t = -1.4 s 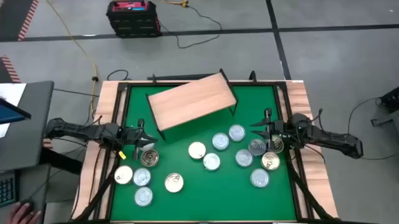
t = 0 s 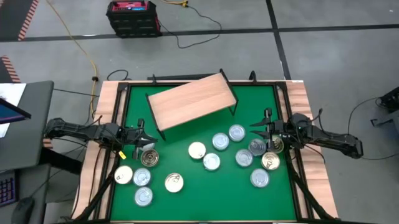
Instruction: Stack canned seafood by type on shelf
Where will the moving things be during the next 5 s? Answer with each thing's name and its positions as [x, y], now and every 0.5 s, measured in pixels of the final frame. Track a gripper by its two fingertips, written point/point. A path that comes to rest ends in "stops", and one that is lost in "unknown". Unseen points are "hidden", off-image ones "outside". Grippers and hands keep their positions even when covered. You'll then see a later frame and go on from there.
robot's left gripper: [158, 142]/[158, 142] [158, 142]/[158, 142] [158, 142]/[158, 142] [158, 142]/[158, 142] [158, 142]/[158, 142] [152, 154]/[152, 154] [152, 144]/[152, 144] [156, 148]/[156, 148] [167, 165]/[167, 165] [174, 177]/[174, 177] [180, 170]/[181, 175]
robot's right gripper: [249, 131]/[249, 126] [249, 131]/[249, 126] [249, 131]/[249, 126] [249, 131]/[249, 126] [253, 130]/[251, 124] [256, 129]/[253, 124] [249, 136]/[247, 132] [240, 141]/[239, 136] [225, 163]/[223, 157] [217, 168]/[216, 163] [218, 173]/[217, 168]

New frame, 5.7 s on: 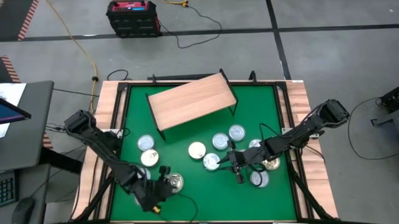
gold-lid pull-tab can: [174, 182] [178, 180] [181, 177] [190, 172] [191, 172] [192, 167] [191, 169] [190, 172] [190, 174] hidden hidden
robot's left gripper: [177, 189]/[176, 194] [166, 185]/[165, 189] [173, 183]/[171, 186] [181, 172]/[181, 174] [187, 182]/[187, 184] [189, 174]/[188, 176] [188, 177]/[188, 177] [186, 179]/[186, 179] [189, 190]/[188, 192] [195, 173]/[191, 186] [201, 165]/[195, 179]
robot's right gripper: [218, 170]/[217, 164] [218, 170]/[217, 164] [218, 169]/[217, 163] [217, 168]/[216, 163] [219, 166]/[218, 160] [219, 166]/[218, 160] [219, 165]/[218, 160] [219, 166]/[218, 160] [218, 163]/[217, 157] [222, 168]/[220, 157] [224, 167]/[223, 156]

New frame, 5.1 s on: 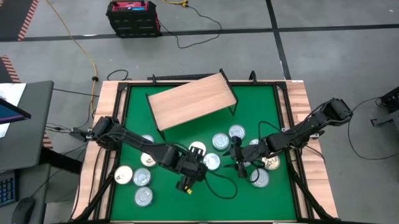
gold-lid pull-tab can: hidden hidden hidden hidden hidden hidden hidden [180, 127] [173, 110] [170, 111] [168, 112]
robot's left gripper: [201, 165]/[195, 179] [203, 174]/[197, 188] [202, 177]/[193, 189] [200, 174]/[190, 185] [194, 168]/[183, 177] [187, 169]/[181, 174] [186, 149]/[183, 157] [180, 118]/[180, 126] [169, 109]/[172, 114] [168, 107]/[171, 111] [170, 106]/[174, 113]

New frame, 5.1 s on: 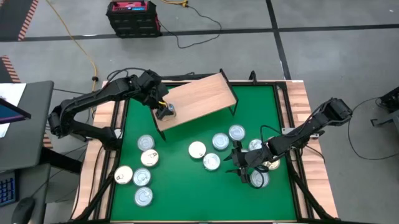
robot's left gripper: [169, 106]/[173, 113] [170, 108]/[172, 114] [170, 105]/[172, 109] [174, 102]/[178, 107] [172, 99]/[178, 107] [173, 85]/[179, 97] [180, 116]/[182, 133] [180, 145]/[180, 160] [196, 156]/[193, 169] [199, 148]/[195, 160] [196, 151]/[194, 154]
robot's right gripper: [226, 173]/[223, 161] [225, 173]/[223, 162] [225, 172]/[223, 161] [225, 172]/[223, 161] [225, 172]/[223, 161] [224, 171]/[222, 160] [220, 162]/[219, 151] [221, 163]/[220, 152] [228, 159]/[227, 148] stops

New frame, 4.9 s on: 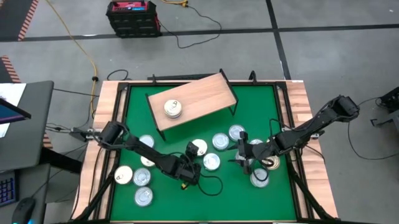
gold-lid pull-tab can: [198, 148] [196, 151] [195, 154] [195, 157] hidden hidden hidden [190, 143] [180, 113] [175, 107] [174, 105]
robot's left gripper: [197, 150]/[194, 155] [192, 155]/[192, 156] [190, 163]/[190, 164] [198, 167]/[198, 171] [203, 149]/[199, 163] [197, 149]/[192, 162] [194, 157]/[191, 164] [190, 137]/[189, 144] [173, 100]/[175, 105] [170, 102]/[172, 106] [169, 102]/[171, 105]

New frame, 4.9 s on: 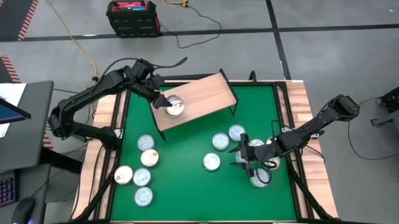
gold-lid pull-tab can: [150, 158] [150, 158] [150, 158] [150, 158] [150, 158] [150, 158] [150, 158] [150, 158] [158, 159] [190, 162] [199, 163]
robot's left gripper: [169, 101]/[172, 104] [166, 100]/[171, 104] [165, 104]/[169, 110] [164, 90]/[168, 99] [173, 121]/[174, 134] [151, 156]/[151, 169] [152, 159]/[152, 171] [155, 161]/[155, 173] [153, 155]/[150, 164] [188, 154]/[187, 163] [193, 165]/[189, 174]

